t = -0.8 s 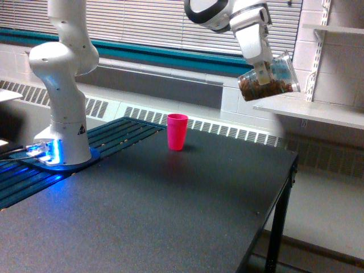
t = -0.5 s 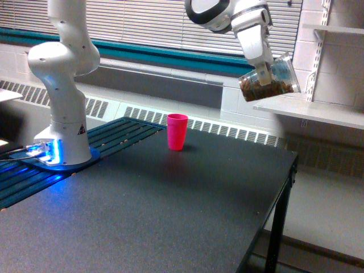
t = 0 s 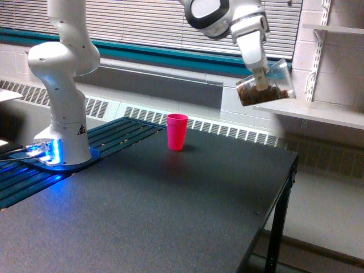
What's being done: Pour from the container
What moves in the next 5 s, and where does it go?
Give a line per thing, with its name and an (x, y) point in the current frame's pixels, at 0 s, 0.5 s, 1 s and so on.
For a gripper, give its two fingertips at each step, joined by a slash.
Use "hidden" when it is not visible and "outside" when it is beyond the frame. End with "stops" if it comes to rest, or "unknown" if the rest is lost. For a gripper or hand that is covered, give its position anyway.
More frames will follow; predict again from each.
clear plastic cup: (266, 85) (253, 89) (232, 81) (211, 75) (190, 73) (177, 73) (175, 77) (174, 81) (172, 82) (169, 83) (166, 85)
brown beans: (260, 95) (247, 100) (228, 90) (207, 84) (187, 82) (174, 82) (172, 85) (171, 89) (170, 89) (167, 90) (164, 91)
gripper: (264, 91)/(264, 91) (251, 96)/(251, 96) (232, 85)/(232, 86) (208, 82)/(208, 82) (182, 86)/(181, 86) (177, 76)/(176, 76) (174, 82)/(174, 82) (174, 85)/(173, 85) (172, 86)/(172, 86) (169, 87)/(169, 87) (166, 89)/(166, 89)

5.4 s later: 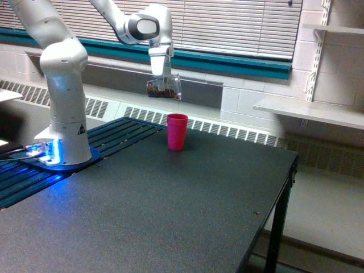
clear plastic cup: (164, 87) (163, 90) (162, 93) (162, 94) (161, 96) stops
brown beans: (162, 93) (161, 96) (160, 99) (161, 100) (162, 102) (161, 103) (161, 104) (162, 105) (164, 106) (166, 107) (168, 109)
gripper: (164, 90)/(165, 90) (163, 94)/(163, 94) (161, 96)/(162, 95) (161, 96)/(161, 96) (160, 98)/(161, 98) stops

